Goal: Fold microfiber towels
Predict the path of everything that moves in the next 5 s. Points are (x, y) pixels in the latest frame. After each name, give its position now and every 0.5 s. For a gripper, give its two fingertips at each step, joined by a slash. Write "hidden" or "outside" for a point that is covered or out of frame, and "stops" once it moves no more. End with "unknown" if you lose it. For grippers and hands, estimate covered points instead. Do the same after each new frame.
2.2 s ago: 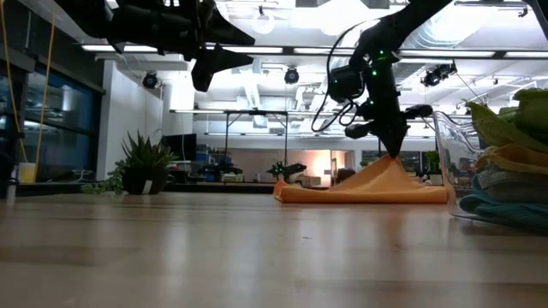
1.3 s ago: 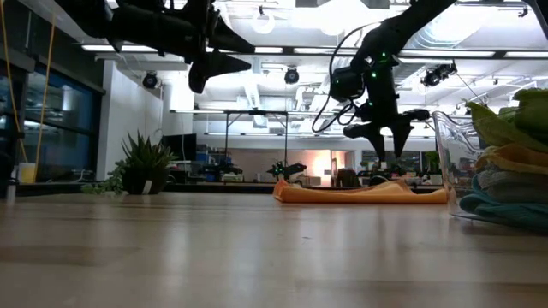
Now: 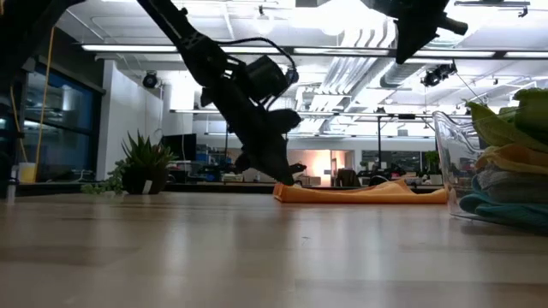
orange microfiber towel: (368, 193) (344, 195) (314, 196) (270, 197) stops
robot's left gripper: (291, 183)/(291, 183) (269, 205)/(269, 205) (218, 209)/(218, 209) (173, 187)/(173, 187) (200, 106)/(200, 106) (203, 37)/(203, 37) (199, 57)/(199, 57) (199, 62)/(199, 62) (199, 70)/(199, 70) stops
robot's right gripper: (398, 64)/(398, 64) (398, 61)/(398, 61) (421, 74)/(421, 74) (377, 97)/(377, 97) (412, 157)/(412, 157) (369, 119)/(369, 119) (367, 161)/(389, 177) (330, 190)/(359, 210) (324, 185)/(352, 204) (332, 202)/(346, 210) (335, 206)/(336, 206)

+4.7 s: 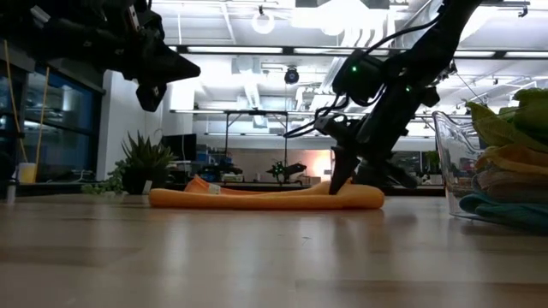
orange microfiber towel: (267, 197) (267, 197) (344, 198) (387, 193) (391, 187) (379, 184) (368, 187) (362, 188) (360, 193) stops
robot's left gripper: (200, 72)/(200, 72) (200, 73)/(200, 73) (199, 77)/(199, 76) (201, 82)/(201, 82) (201, 83)/(201, 83) (201, 85)/(201, 85) (201, 85)/(201, 85) (201, 86)/(201, 86) (201, 86)/(201, 86) (204, 75)/(204, 75) outside
robot's right gripper: (333, 204)/(343, 209) (339, 207)/(340, 207) (394, 203)/(394, 204) (446, 189)/(446, 189) (403, 159)/(403, 159) (377, 151)/(377, 151) (344, 170)/(344, 170) (344, 173)/(346, 175) (312, 135)/(327, 157) (344, 125)/(362, 146) (350, 109)/(366, 127)

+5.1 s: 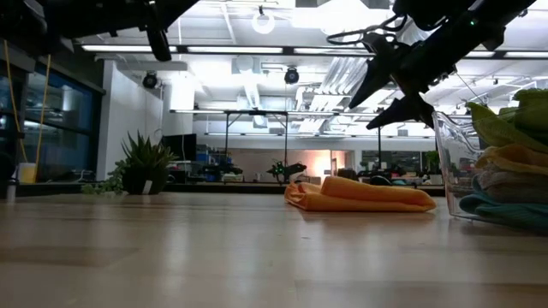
orange microfiber towel: (359, 197) (359, 197) (359, 197) (359, 197) (359, 197) (357, 196) (351, 193) (386, 127) (431, 28) (509, 19) (467, 9)
robot's left gripper: outside outside (203, 0)/(203, 0) (205, 10)/(205, 10) (205, 11)/(205, 11) (205, 11)/(205, 11) (206, 19)/(206, 19) (207, 23)/(207, 23) (207, 30)/(207, 30) stops
robot's right gripper: (350, 109)/(366, 127) (374, 133)/(395, 152) (375, 160)/(397, 168) (382, 163)/(403, 168) (372, 185)/(396, 196) (365, 202)/(389, 211) (364, 192)/(364, 193) (384, 102)/(384, 102) outside outside outside

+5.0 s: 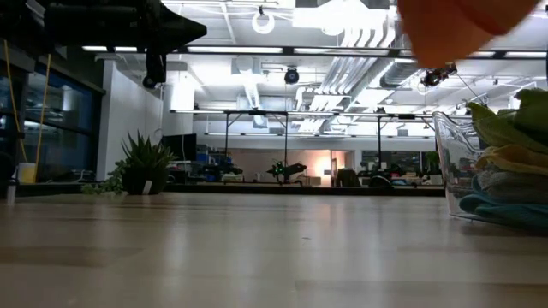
orange microfiber towel: (467, 9) (512, 79) (520, 104) (520, 102) (519, 102) (522, 110) (531, 120) (530, 115) stops
robot's left gripper: (207, 30)/(207, 30) (207, 31)/(207, 31) (208, 38)/(208, 38) (208, 38)/(208, 38) (208, 40)/(208, 40) (208, 42)/(208, 42) (208, 43)/(208, 43) (208, 44)/(208, 44) (210, 17)/(210, 17) outside outside
robot's right gripper: outside outside outside outside outside outside outside outside (431, 14)/(431, 14) (345, 37)/(345, 37) (327, 0)/(327, 0)

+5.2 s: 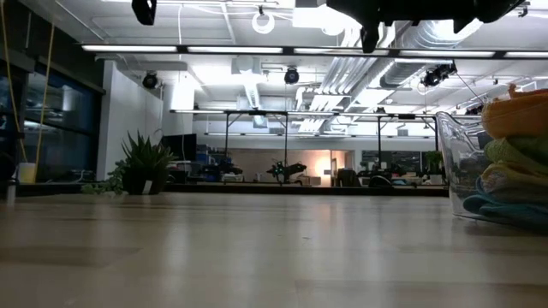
robot's left gripper: outside (166, 8)/(166, 8) (139, 39)/(139, 39) (140, 71)/(140, 71) (144, 78)/(144, 78) stops
robot's right gripper: (327, 3)/(327, 3) (328, 19)/(328, 19) (328, 21)/(328, 21) (332, 23)/(332, 23) (403, 31)/(403, 31) (440, 56)/(440, 56) (431, 92)/(431, 92) stops

